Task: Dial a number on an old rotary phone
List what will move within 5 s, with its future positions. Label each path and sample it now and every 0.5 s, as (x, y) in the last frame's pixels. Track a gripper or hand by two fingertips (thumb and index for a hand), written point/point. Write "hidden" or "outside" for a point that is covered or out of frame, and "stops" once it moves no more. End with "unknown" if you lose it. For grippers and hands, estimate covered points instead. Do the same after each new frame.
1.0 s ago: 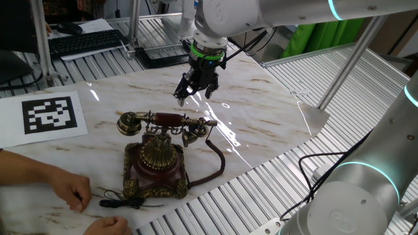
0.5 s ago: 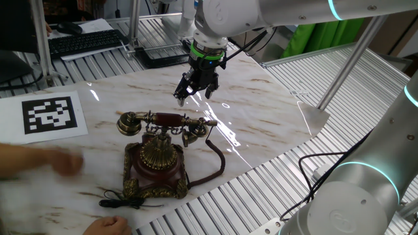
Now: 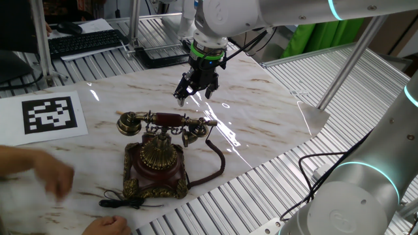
hand on the left: (55, 196)/(60, 200) (55, 201)/(61, 203) (56, 205)/(62, 206) (57, 209)/(63, 209) (57, 214)/(64, 212) stops
gripper: (181, 104)/(206, 97) (181, 106)/(206, 100) (186, 110)/(201, 109) (190, 111)/(193, 111) (191, 112)/(194, 111) (190, 111)/(193, 111) (190, 111)/(193, 111) (190, 111)/(193, 111) (180, 100)/(180, 100) (170, 100)/(170, 100) (171, 100)/(171, 100)

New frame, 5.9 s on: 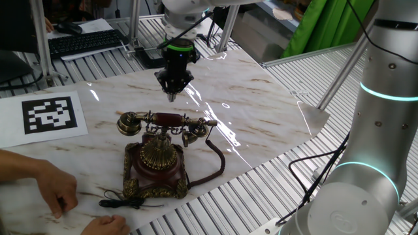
hand on the left: (57, 217)/(65, 213) (57, 217)/(65, 213) (57, 217)/(65, 213) (57, 217)/(65, 213) (57, 217)/(64, 213) (62, 209)/(69, 205) (88, 169)/(95, 166) (114, 129)/(120, 126) (115, 119)/(122, 116) (101, 128)/(108, 127) (86, 137)/(93, 138)
gripper: (171, 100)/(171, 100) (171, 100)/(171, 100) (170, 100)/(170, 100) (171, 100)/(171, 100) (168, 102)/(168, 102) (163, 110)/(163, 110) (162, 117)/(162, 117) (164, 116)/(164, 116) (164, 117)/(164, 117) (165, 116)/(165, 116) (162, 110)/(170, 108)

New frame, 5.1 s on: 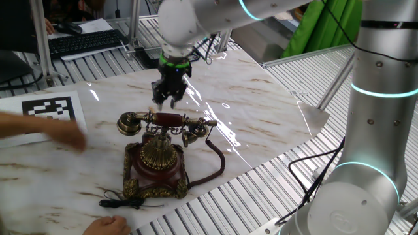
hand on the left: (76, 148)/(83, 150) (93, 146)/(103, 145) (114, 144)/(121, 137) (66, 177)/(73, 179) (63, 194)/(67, 198) (62, 195)/(65, 198) stops
gripper: (160, 108)/(170, 107) (151, 108)/(161, 106) (148, 108)/(158, 106) (147, 109)/(157, 107) (148, 110)/(158, 108) (149, 110)/(158, 108) (149, 110)/(157, 109) stops

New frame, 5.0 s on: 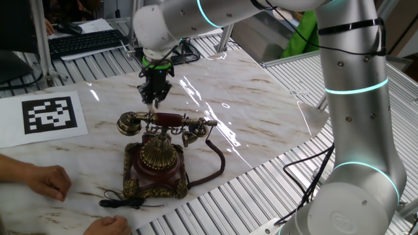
small wooden stick: (153, 112) (153, 112) (153, 112) (153, 112) (153, 112) (153, 112) (154, 113) (154, 112) (161, 100) (164, 96) (164, 98)
gripper: (151, 108)/(156, 107) (151, 108)/(156, 106) (151, 108)/(155, 106) (152, 111)/(156, 109) (152, 112)/(156, 111) (151, 112)/(156, 111) (153, 112)/(155, 111) (153, 107)/(155, 107) (157, 95)/(159, 95) (159, 89)/(161, 89) (163, 91)/(165, 91)

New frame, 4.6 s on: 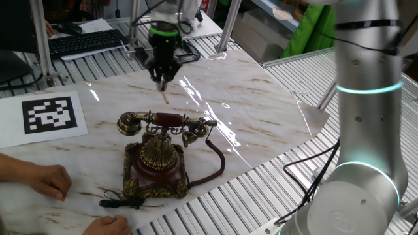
small wooden stick: (164, 95) (164, 98) (164, 101) (163, 105) (161, 109) (160, 111) (159, 114) stops
hand on the right: (114, 219)/(124, 219) (114, 219)/(124, 219) (114, 213)/(128, 213) (116, 195)/(142, 196) (137, 165)/(172, 169) stops
gripper: (160, 90)/(162, 90) (162, 91)/(164, 91) (165, 97)/(167, 97) (161, 98)/(163, 98) (159, 104)/(161, 104) (156, 109)/(158, 109) (157, 112)/(159, 112) stops

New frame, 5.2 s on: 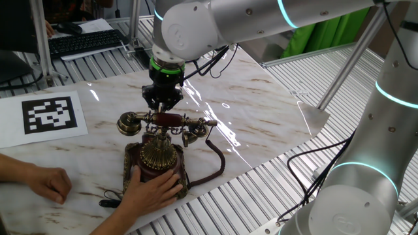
small wooden stick: (160, 117) (160, 117) (159, 117) (159, 118) (159, 118) (159, 118) (157, 118) (155, 117) (152, 117) (149, 118) (148, 118)
hand on the left: (60, 200)/(63, 203) (60, 200)/(64, 203) (61, 200)/(64, 203) (61, 200)/(64, 203) (61, 200)/(64, 203) (61, 200)/(64, 203) (61, 199)/(65, 202) (60, 200)/(65, 202) (48, 196)/(54, 197) (25, 189)/(31, 191) (12, 189)/(17, 191)
gripper: (157, 115)/(159, 115) (157, 115)/(159, 115) (157, 115)/(159, 115) (157, 116)/(159, 116) (156, 116)/(159, 116) (156, 116)/(158, 116) (155, 116)/(157, 116) (152, 116)/(154, 116) (149, 116)/(151, 116) stops

